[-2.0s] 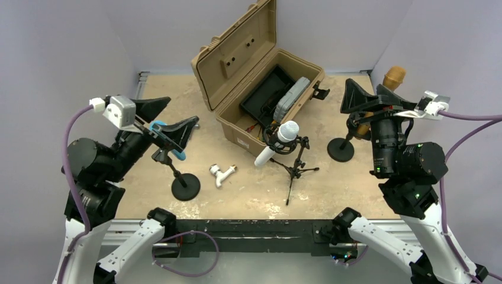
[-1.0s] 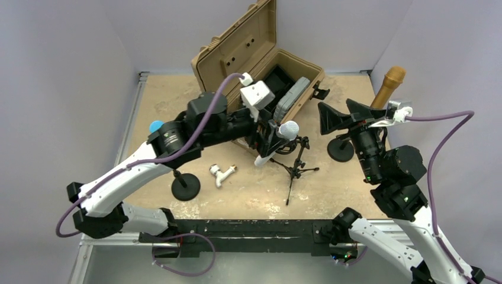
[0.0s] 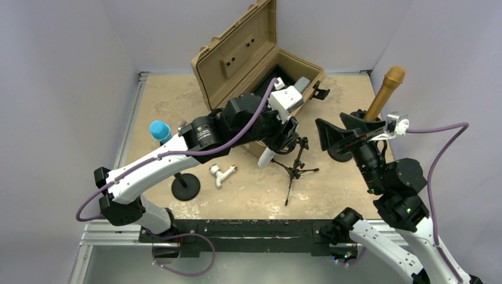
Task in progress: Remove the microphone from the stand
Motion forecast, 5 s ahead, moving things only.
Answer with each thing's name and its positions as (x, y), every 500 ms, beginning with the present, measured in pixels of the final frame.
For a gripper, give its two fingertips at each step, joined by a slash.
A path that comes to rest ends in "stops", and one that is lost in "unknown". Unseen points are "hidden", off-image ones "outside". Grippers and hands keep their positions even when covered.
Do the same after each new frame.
white microphone: (278, 144) (282, 129) (285, 106) (262, 92) (209, 90) (156, 88) (166, 94) (180, 101) stops
black tripod stand with shock mount: (292, 158) (290, 158) (285, 156) (282, 155) stops
robot's left gripper: (287, 122)/(297, 134) (294, 111)/(304, 124) (294, 88)/(305, 102) (276, 64)/(289, 81) (159, 21)/(181, 28) (101, 54)/(116, 46) (155, 90)/(159, 81) (167, 101)/(167, 92) (166, 110)/(166, 100) (164, 112)/(165, 94) (140, 79)/(144, 56)
robot's right gripper: (316, 117)/(340, 112) (305, 123)/(326, 117) (305, 123)/(326, 117) (301, 121)/(323, 116) (298, 119)/(320, 114) (295, 118)/(317, 113) (292, 117)/(314, 112) stops

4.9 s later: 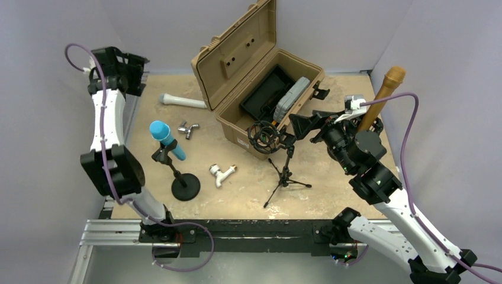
robot's left gripper: (145, 84)/(148, 62) (163, 49)/(182, 44) (260, 114)/(273, 128) (259, 119)/(273, 134) (258, 120)/(271, 136) (257, 124)/(271, 139) (242, 123)/(255, 143) (246, 132)/(254, 154) (248, 140)/(252, 165) (250, 154)/(253, 174) (247, 153)/(254, 167)
robot's right gripper: (291, 114)/(313, 110) (291, 114)/(314, 110) (306, 133)/(325, 134) (295, 163)/(313, 166) (284, 172)/(294, 171) (284, 172)/(291, 171) (282, 168)/(293, 166) (285, 154)/(293, 149) (281, 153)/(289, 147) (279, 151)/(283, 147) (284, 147)/(285, 146)

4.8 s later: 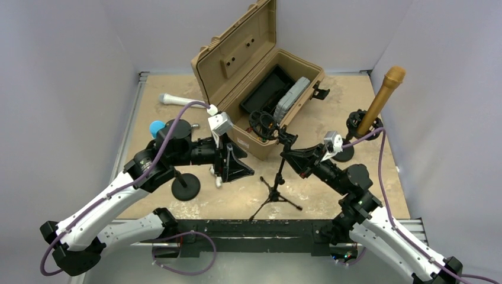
black tripod stand with shock mount: (275, 162) (286, 154) (297, 145) (304, 140) (305, 139) (304, 138) (303, 136) (302, 136) (299, 139) stops
robot's left gripper: (248, 156)/(254, 171) (261, 152)/(269, 160) (285, 145)/(294, 150) (294, 150)/(302, 154) (296, 154)/(301, 157) (296, 153)/(301, 155) (294, 155)/(297, 153) (300, 156)/(301, 152) (285, 166)/(296, 159) (291, 160)/(304, 168) (291, 156)/(300, 161)
robot's right gripper: (282, 151)/(283, 150) (298, 132)/(300, 131) (313, 118)/(314, 119) (316, 121)/(318, 122) (318, 121)/(319, 121) (317, 119)/(318, 120) (312, 123)/(314, 123) (311, 124)/(313, 124) (307, 127)/(308, 127) stops

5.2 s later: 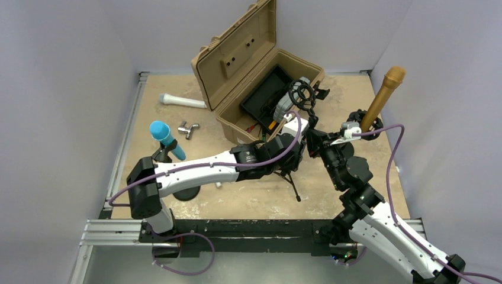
black tripod stand with shock mount: (297, 140) (297, 140) (296, 140) (298, 138) (296, 139) (293, 143) (293, 145) (292, 146) (290, 143) stops
robot's left gripper: (292, 153)/(301, 158) (290, 154)/(297, 157) (293, 155)/(297, 156) (295, 156)/(297, 153) (290, 159)/(297, 153) (276, 142)/(286, 144) (271, 112)/(284, 108) (276, 108)/(287, 105) (279, 106)/(288, 104) (277, 115)/(284, 114) (280, 123)/(288, 122)
robot's right gripper: (306, 127)/(307, 127) (306, 127)/(307, 127) (305, 128)/(307, 128) (306, 128)/(307, 128) (305, 129)/(307, 128) (302, 132)/(303, 131) (300, 134)/(301, 133) (298, 134)/(299, 133) (295, 131)/(298, 130) (289, 133)/(306, 128) (310, 132)/(323, 132)

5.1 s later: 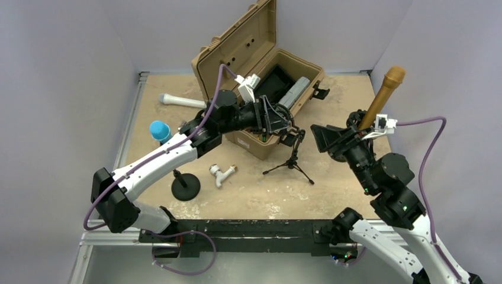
blue microphone: (167, 139) (167, 139) (167, 139) (167, 139) (167, 139) (167, 139) (168, 139) (174, 139) (184, 139) stops
robot's left gripper: (282, 125)/(290, 125) (282, 139)/(291, 138) (273, 137)/(286, 140) (236, 120)/(252, 131) (167, 122)/(189, 129) (150, 131)/(170, 132) (154, 132)/(172, 132) (163, 131)/(179, 133) (176, 129)/(190, 134) (164, 129)/(193, 138) (112, 143)/(141, 146)
robot's right gripper: (312, 124)/(325, 125) (303, 129)/(312, 129) (297, 128)/(311, 128) (278, 128)/(291, 119) (227, 154)/(236, 138) (210, 159)/(220, 142) (211, 157)/(221, 141) (211, 156)/(222, 140) (207, 159)/(218, 143) (194, 150)/(210, 128) (169, 137)/(192, 117)

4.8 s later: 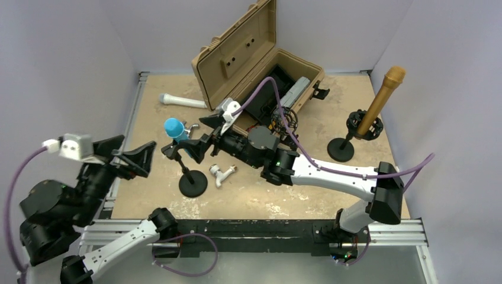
blue microphone: (181, 137) (181, 138) (180, 139) (179, 138) (179, 138) (184, 133) (211, 111) (227, 106) (223, 112) (220, 118) (213, 124)
robot's left gripper: (126, 134)/(155, 140) (125, 153)/(153, 155) (143, 155)/(171, 160) (157, 154)/(182, 161) (163, 150)/(181, 156) (170, 151)/(176, 153) (167, 153)/(175, 155) (173, 161)/(181, 162) (175, 166)/(184, 166) (166, 154)/(186, 157) (194, 136)/(211, 151)
robot's right gripper: (180, 141)/(199, 120) (161, 133)/(184, 116) (166, 133)/(176, 123) (164, 136)/(171, 124) (164, 137)/(170, 125) (166, 134)/(173, 122) (198, 102)/(209, 94) (217, 101)/(227, 93) (216, 106)/(227, 97) (214, 109)/(225, 99) (200, 124)/(207, 113)

